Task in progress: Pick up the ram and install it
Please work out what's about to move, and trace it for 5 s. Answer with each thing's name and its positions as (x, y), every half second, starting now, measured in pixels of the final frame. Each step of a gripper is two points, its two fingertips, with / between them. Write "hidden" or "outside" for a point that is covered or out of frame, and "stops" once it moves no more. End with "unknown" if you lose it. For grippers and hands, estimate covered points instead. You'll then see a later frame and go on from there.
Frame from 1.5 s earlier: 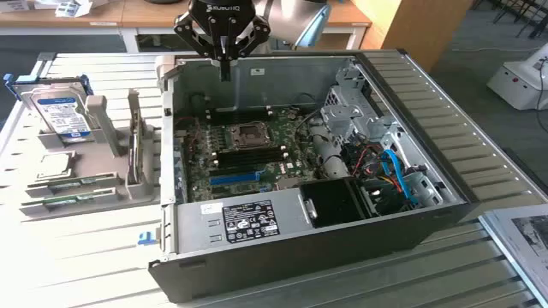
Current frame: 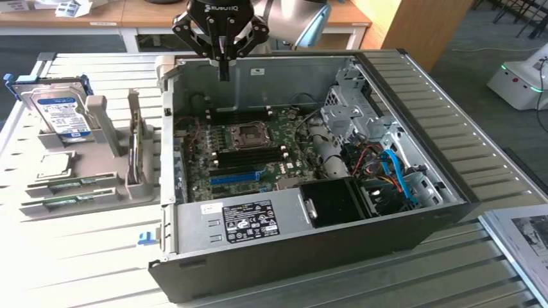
black robot gripper: (222, 80)/(227, 80) (216, 81)/(221, 81) (211, 81)/(216, 81) (205, 81)/(210, 81) (200, 81)/(205, 81) (195, 81)/(200, 81) (191, 82)/(196, 82) (187, 82)/(192, 82) (182, 82)/(188, 82) (178, 82)/(183, 82) (172, 83)/(177, 83)

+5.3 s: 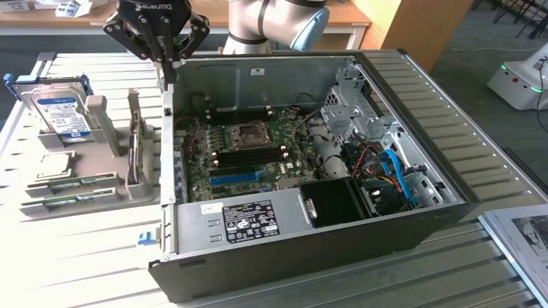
black robot gripper: (169, 83)/(174, 83) (163, 84)/(168, 83) (157, 84)/(162, 83) (150, 84)/(155, 83) (143, 85)/(149, 84) (136, 85)/(142, 84) (129, 85)/(135, 85) (122, 86)/(128, 85) (114, 86)/(120, 85) (107, 86)/(113, 86) (99, 86)/(105, 86)

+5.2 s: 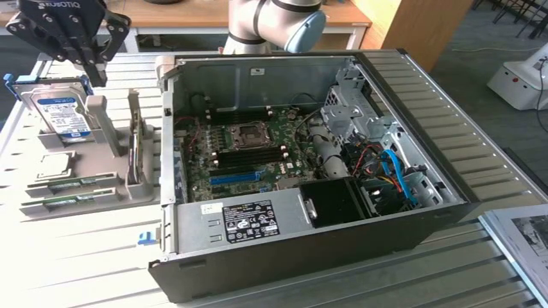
black robot gripper: (96, 86)/(102, 86) (88, 87)/(95, 86) (81, 87)/(88, 87) (73, 88)/(80, 88) (65, 88)/(72, 88) (58, 89)/(65, 88) (50, 89)/(57, 88) (42, 89)/(49, 89) (34, 89)/(41, 89) (26, 90)/(33, 90) (24, 90)/(31, 90)

